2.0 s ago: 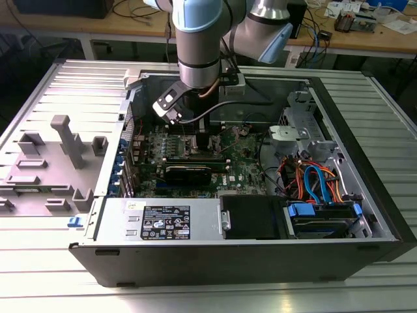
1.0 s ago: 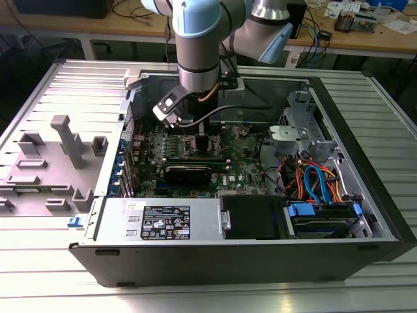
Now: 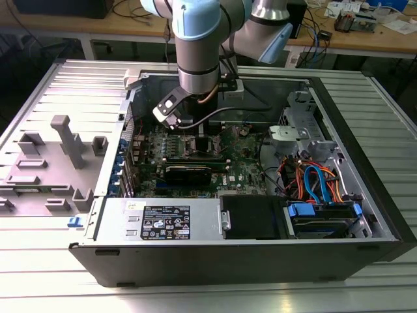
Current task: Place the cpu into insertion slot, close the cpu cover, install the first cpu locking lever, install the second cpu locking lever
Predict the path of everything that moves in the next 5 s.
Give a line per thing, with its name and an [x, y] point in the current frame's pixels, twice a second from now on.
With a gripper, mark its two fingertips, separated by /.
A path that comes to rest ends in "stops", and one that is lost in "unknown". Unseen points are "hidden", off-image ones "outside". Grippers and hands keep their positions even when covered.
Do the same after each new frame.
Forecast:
gripper: [202, 153]/[201, 140] [202, 153]/[201, 140] [202, 153]/[201, 140] [202, 154]/[201, 139] [202, 154]/[201, 139] [202, 153]/[201, 138] [202, 152]/[201, 136] [202, 149]/[201, 135] [202, 143]/[202, 138] stops

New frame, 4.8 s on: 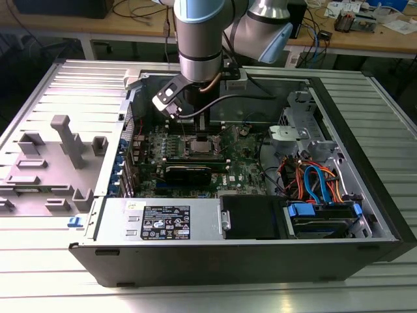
gripper: [202, 140]/[202, 139] [202, 140]/[202, 140] [202, 140]/[202, 140] [202, 140]/[202, 140] [201, 138]/[201, 138] [202, 137]/[202, 137] [202, 135]/[202, 135] [202, 133]/[202, 133] [202, 133]/[202, 133] [202, 130]/[202, 130] [203, 129]/[203, 129]

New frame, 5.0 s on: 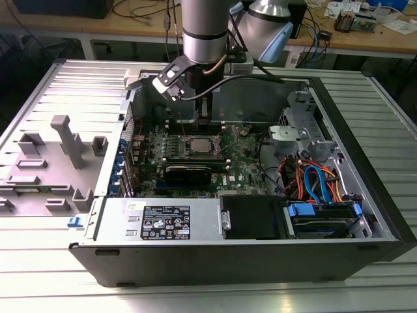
gripper: [203, 129]/[203, 129] [208, 129]/[208, 129] [213, 129]/[213, 129] [217, 129]/[217, 129] [219, 129]/[219, 129] [221, 128]/[221, 128] [224, 128]/[224, 128] [225, 128]/[225, 128] [227, 128]/[227, 128] [230, 128]/[230, 128] [235, 128]/[235, 128]

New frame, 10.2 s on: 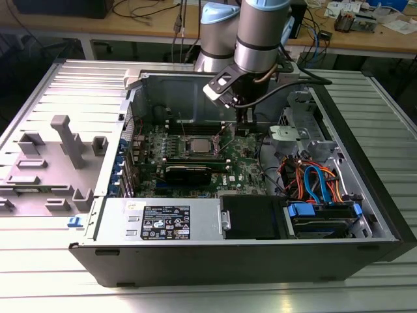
gripper: [239, 134]/[239, 134] [237, 134]/[237, 134] [237, 134]/[237, 134] [237, 134]/[237, 134] [235, 134]/[235, 134] [235, 134]/[235, 134] [234, 134]/[234, 134] [233, 133]/[233, 133] [231, 133]/[231, 133] [229, 133]/[229, 133] [228, 133]/[228, 133]

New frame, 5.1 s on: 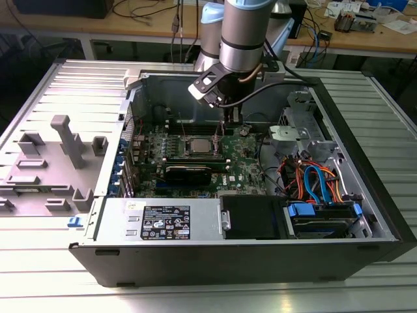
metal CPU socket cover: [218, 134] [218, 134] [218, 134] [217, 134] [216, 135] [212, 136] [204, 142] [201, 145] stops
gripper: [227, 133]/[227, 133] [227, 133]/[227, 133] [227, 133]/[226, 133] [225, 133]/[225, 133] [223, 133]/[223, 133] [222, 133]/[222, 133] [221, 133]/[221, 133] [216, 134]/[216, 134] [200, 136]/[200, 136] [196, 138]/[196, 138] [190, 141]/[190, 141]

